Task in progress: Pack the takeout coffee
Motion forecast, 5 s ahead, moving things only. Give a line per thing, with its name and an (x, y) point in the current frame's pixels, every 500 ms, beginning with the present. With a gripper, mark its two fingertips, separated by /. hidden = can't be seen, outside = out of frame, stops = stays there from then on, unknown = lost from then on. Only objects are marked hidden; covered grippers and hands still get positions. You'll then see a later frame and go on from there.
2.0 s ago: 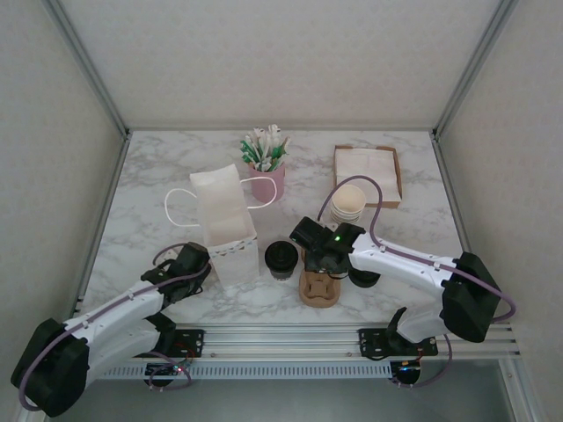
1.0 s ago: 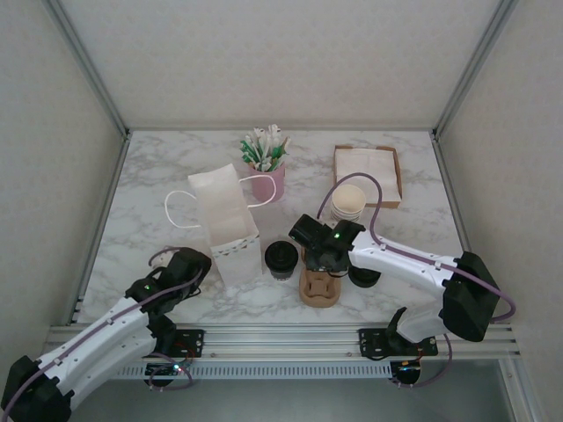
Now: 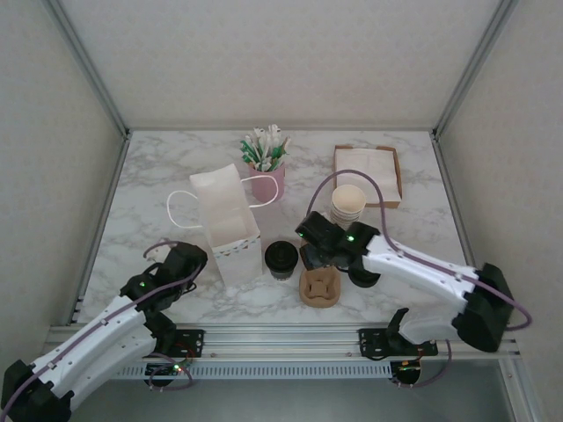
robot's left gripper: (187, 263)/(197, 252) (172, 246)/(183, 237) (170, 245)/(181, 236) (170, 243)/(182, 234) (170, 243)/(182, 234) (170, 243)/(182, 234) (170, 244)/(182, 234) (171, 244)/(183, 235) (172, 244)/(184, 235) (171, 245)/(183, 235) (162, 243)/(175, 233)
robot's right gripper: (310, 256)/(330, 249) (323, 279)/(325, 257) (320, 274)/(320, 254) (319, 274)/(318, 256) (319, 272)/(318, 258) (320, 271)/(319, 258) (321, 266)/(320, 252) (327, 269)/(327, 254) (325, 268)/(325, 249) (316, 237)/(336, 209) (323, 225)/(348, 225)

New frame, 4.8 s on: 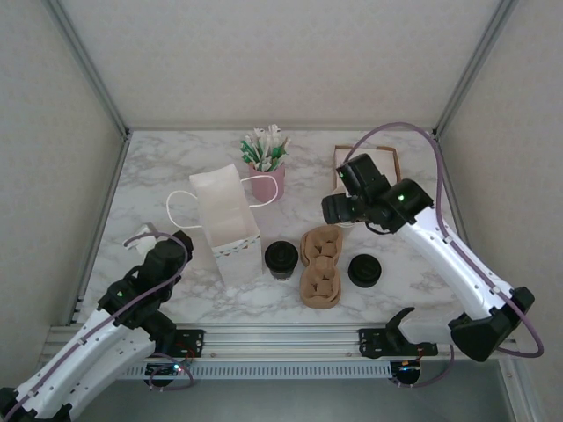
brown pulp cup carrier: (321, 265) (321, 265) (321, 265) (321, 265) (321, 265) (321, 265) (322, 265) (322, 263) (331, 252) (337, 221) (293, 186)
robot's left gripper: (166, 244)/(179, 234) (157, 245)/(171, 234) (156, 246)/(170, 235) (156, 246)/(170, 235) (157, 247)/(171, 235) (158, 247)/(171, 236) (161, 247)/(174, 236) (161, 247)/(175, 236) (151, 241)/(163, 229) (133, 232)/(146, 220) (138, 240)/(145, 226)
robot's right gripper: (331, 209)/(361, 203) (308, 254)/(323, 253) (310, 263)/(323, 263) (314, 263)/(329, 263) (314, 264)/(329, 263) (316, 263)/(331, 262) (317, 264)/(332, 263) (320, 262)/(331, 262) (327, 252)/(337, 252) (342, 226)/(353, 225) (295, 188)/(307, 184)

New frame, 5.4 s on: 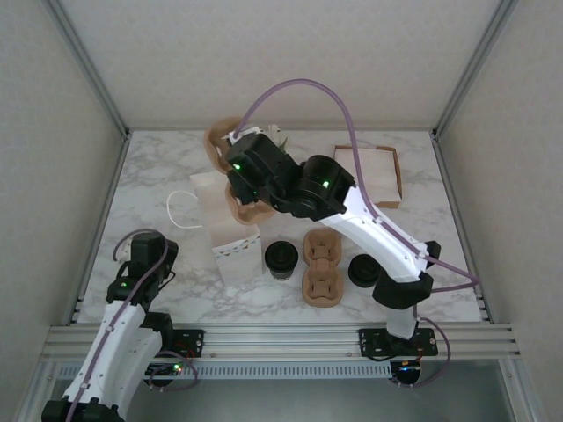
brown pulp cup carrier: (239, 171) (233, 177) (227, 183) (222, 189) (224, 190) (226, 185) (227, 179) (232, 170) (234, 178) (236, 189) (238, 190)
robot's left gripper: (162, 258)/(167, 245) (174, 262)/(181, 248) (137, 237)/(152, 214) (119, 234)/(140, 206) (137, 226)/(156, 202) (139, 222)/(160, 198) (140, 219)/(163, 196) (142, 204)/(168, 181) (158, 195)/(182, 177) (160, 194)/(184, 176) (158, 192)/(185, 172)
robot's right gripper: (238, 174)/(249, 170) (218, 180)/(228, 176) (214, 186)/(225, 182) (220, 192)/(230, 189) (220, 193)/(230, 189) (222, 185)/(233, 183) (223, 180)/(234, 178) (227, 169)/(239, 169) (227, 178)/(238, 178) (233, 188)/(244, 188) (235, 190)/(246, 190)

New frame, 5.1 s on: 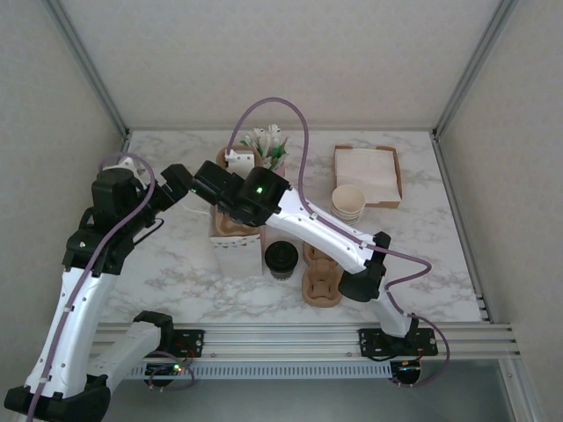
brown pulp cup carrier: (238, 191) (238, 196) (238, 201) (235, 205) (236, 206) (236, 209) stops
robot's left gripper: (159, 191)/(186, 172) (171, 185)/(182, 178) (178, 189)/(178, 189) (175, 196)/(175, 196) (178, 202)/(178, 201) (177, 204)/(177, 204) (153, 209)/(174, 195) (153, 172)/(177, 158) (190, 161)/(206, 156) (200, 169)/(215, 168) (199, 178)/(215, 178)
robot's right gripper: (234, 192)/(245, 192) (231, 201)/(242, 201) (234, 204)/(244, 203) (234, 208)/(244, 207) (231, 211)/(240, 210) (234, 216)/(243, 214) (234, 217)/(243, 216) stops

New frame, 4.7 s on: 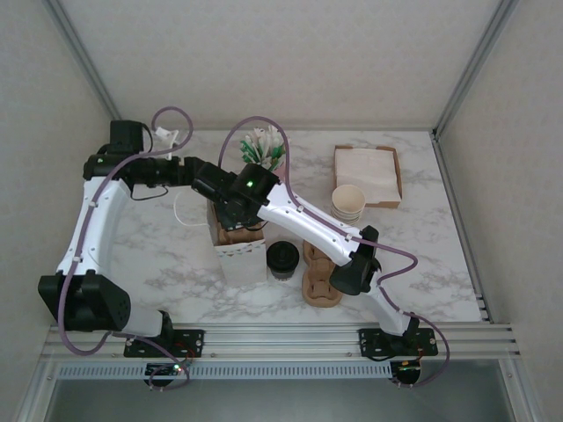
robot's left gripper: (200, 175)/(215, 174) (199, 178)/(215, 178) (194, 182)/(217, 181) (195, 181)/(219, 176) (192, 177)/(217, 171) (184, 172)/(211, 166) (172, 171)/(199, 162) (151, 187)/(178, 172) (164, 203)/(187, 187) (178, 202)/(198, 190) (187, 201)/(201, 193)
robot's right gripper: (234, 220)/(243, 218) (233, 221)/(243, 219) (234, 221)/(243, 219) (234, 221)/(243, 219) (236, 220)/(247, 217) (234, 221)/(251, 217) (227, 211)/(246, 207) (229, 199)/(248, 195) (232, 202)/(250, 198) (234, 203)/(252, 199) (232, 197)/(253, 190)

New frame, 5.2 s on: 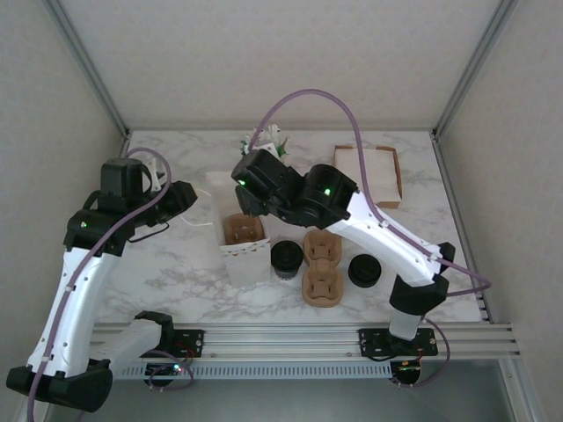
white paper bag: (239, 229) (218, 229) (197, 229) (190, 229) stops
brown pulp cup carrier: (242, 216) (221, 225) (199, 234) (192, 237) stops
robot's left gripper: (189, 197)/(196, 193) (168, 201)/(168, 201) (162, 210)/(165, 208) (123, 230)/(153, 207) (100, 213)/(138, 191) (94, 209)/(122, 180) (90, 213)/(108, 179) (98, 219)/(110, 191) (109, 226)/(120, 200) (125, 232)/(135, 208) (151, 239)/(162, 216)
robot's right gripper: (247, 192)/(269, 185) (281, 199)/(304, 194) (290, 236)/(314, 230) (279, 251)/(306, 247) (273, 257)/(303, 252) (273, 260)/(302, 256) (273, 255)/(303, 253) (274, 256)/(300, 253) (273, 256)/(300, 253) (274, 255)/(298, 254) (275, 248)/(298, 245)

